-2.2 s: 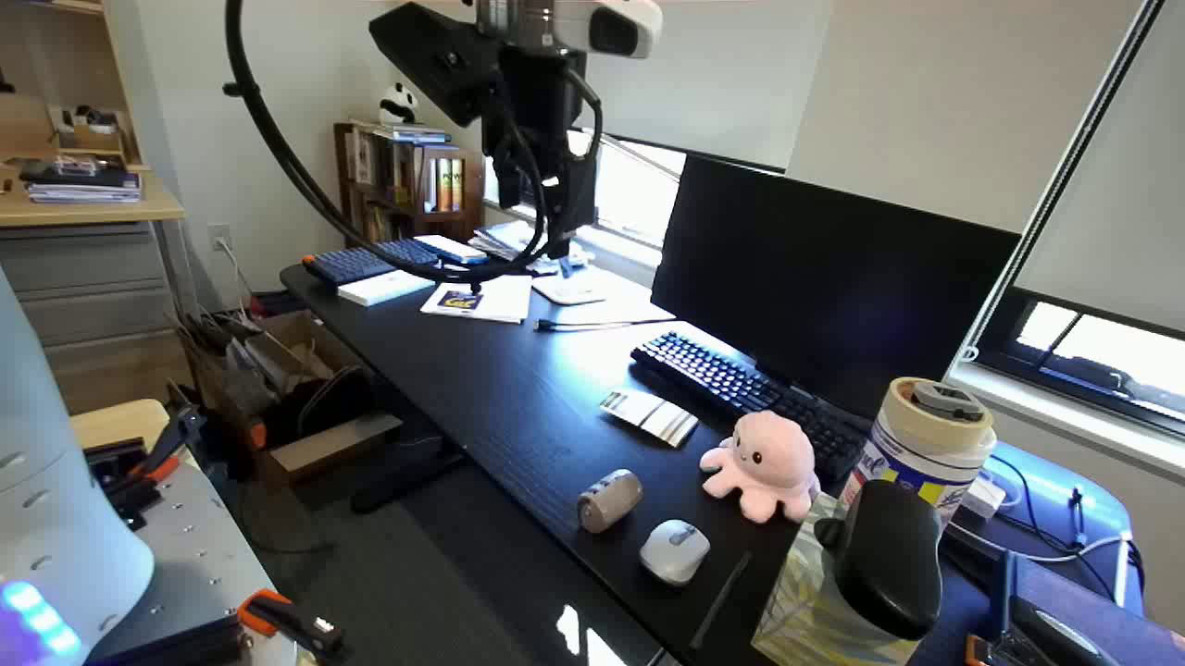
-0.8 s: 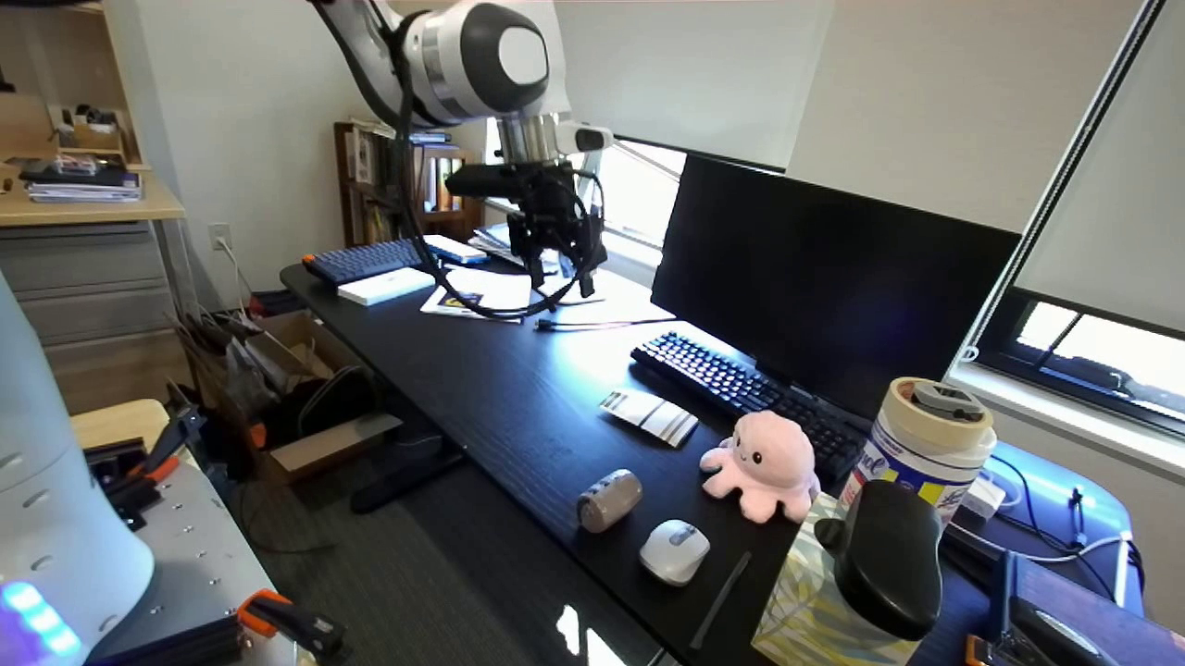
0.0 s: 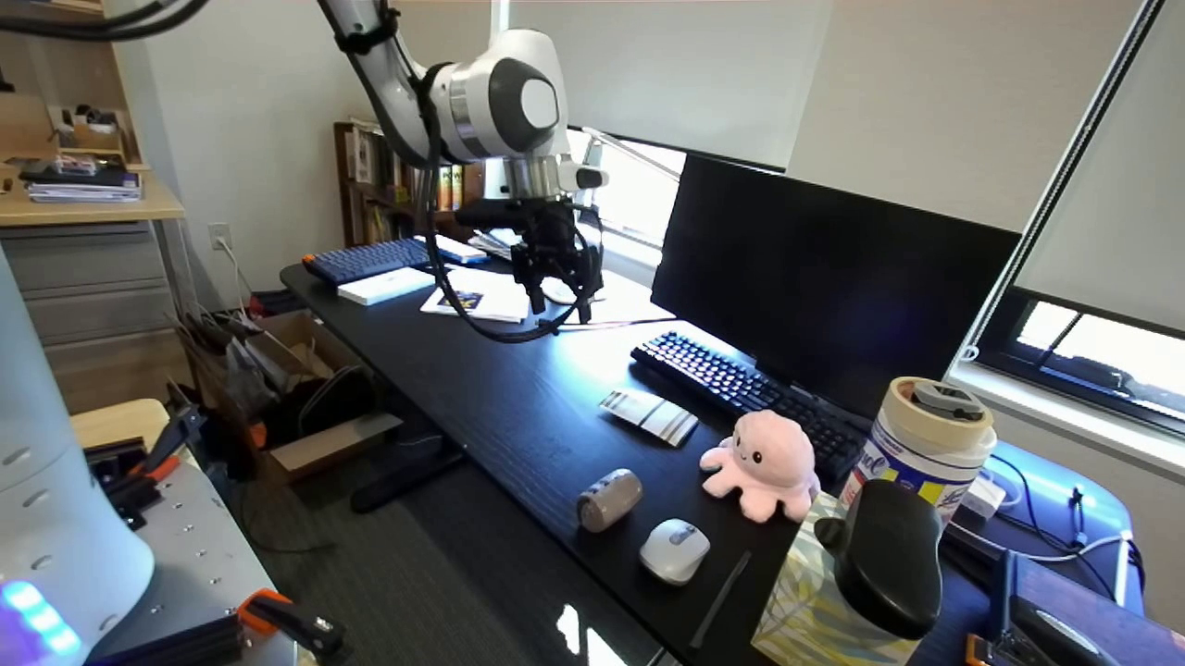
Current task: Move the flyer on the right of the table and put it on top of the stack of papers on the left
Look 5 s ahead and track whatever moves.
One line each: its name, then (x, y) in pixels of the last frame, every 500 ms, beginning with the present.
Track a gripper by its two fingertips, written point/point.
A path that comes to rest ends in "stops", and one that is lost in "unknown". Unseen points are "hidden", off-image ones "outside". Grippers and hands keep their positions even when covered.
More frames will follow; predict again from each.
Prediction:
small printed flyer: (648, 416) (648, 416) (648, 416) (648, 416) (648, 416) (648, 416) (651, 416) (648, 411) (622, 386) (566, 343) (509, 283)
gripper: (584, 322)/(542, 314) (564, 340)/(523, 340) (593, 368)/(555, 375) (611, 381)/(574, 394) (631, 379)/(595, 392) (640, 386)/(604, 400) (637, 396)/(612, 406) (622, 401)/(615, 403) (589, 369)/(588, 369) (547, 323)/(546, 323) (502, 273)/(501, 273)

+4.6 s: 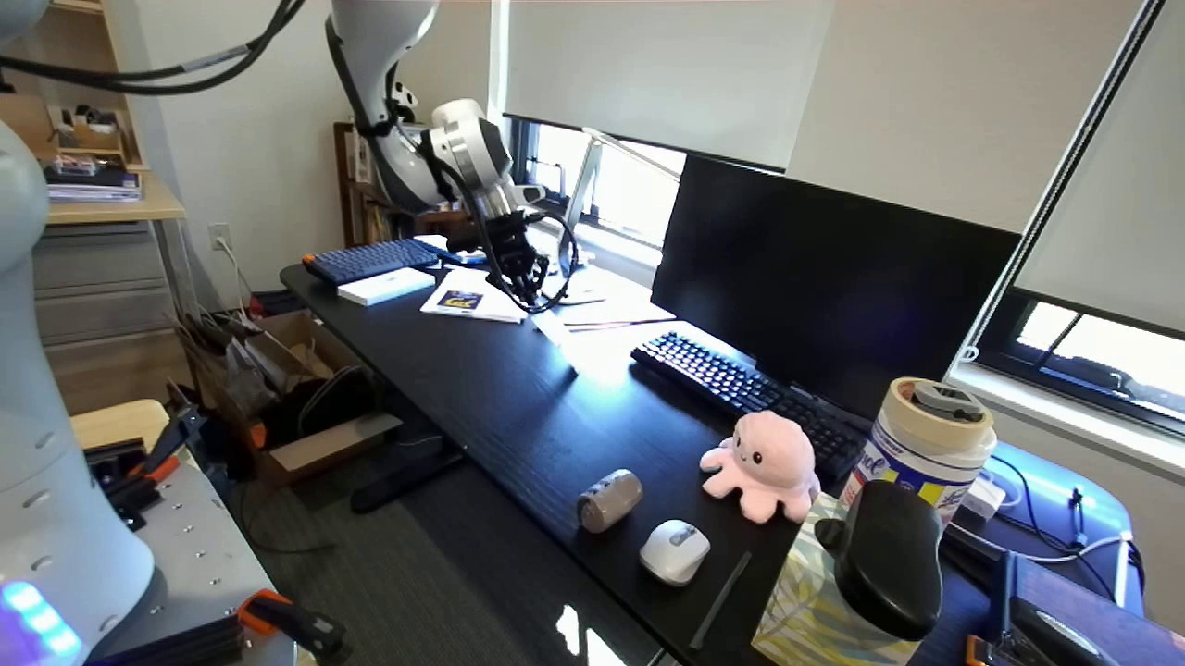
small printed flyer: (554, 333) (498, 271) (496, 261) (509, 250) (485, 250) (466, 264) (471, 270) (476, 275) (478, 280) (480, 285) (481, 290)
gripper: (538, 312)/(537, 312) (495, 264)/(494, 264) (484, 242)/(484, 242) (499, 233)/(499, 233) (483, 237)/(483, 237) (469, 252)/(469, 252) (474, 264)/(474, 264) (479, 264)/(479, 264) (478, 271)/(478, 272) (475, 275)/(471, 288) (482, 264)/(470, 290)

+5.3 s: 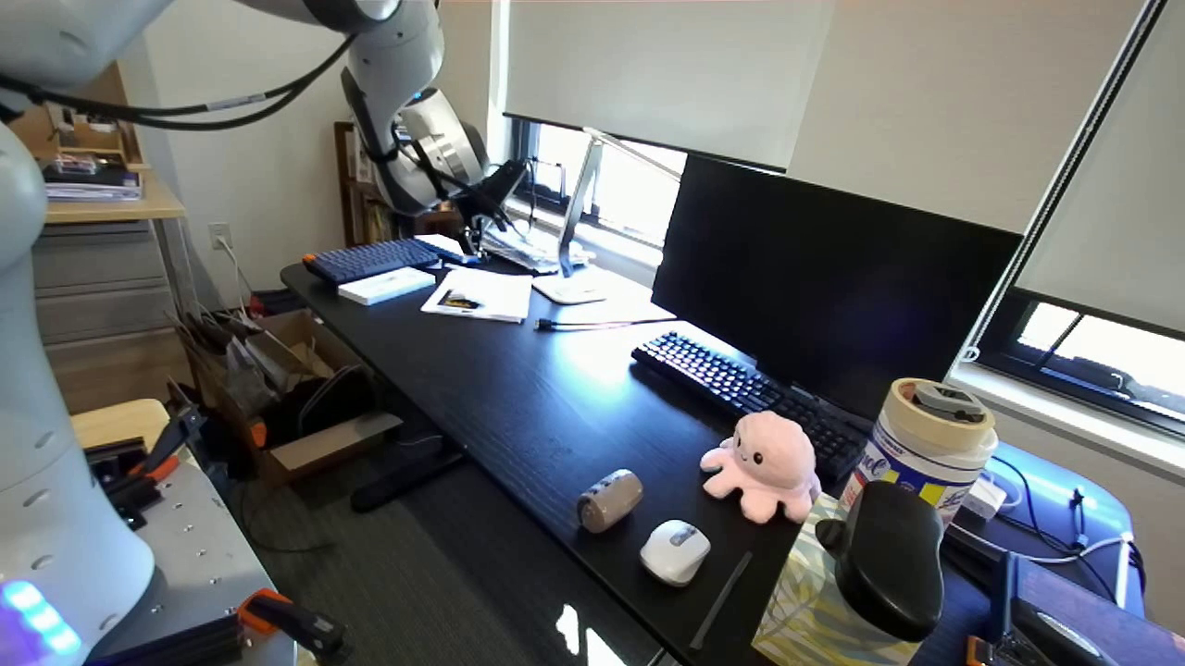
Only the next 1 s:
gripper: (502, 234)/(485, 262) (514, 214)/(487, 242) (531, 197)/(492, 227)

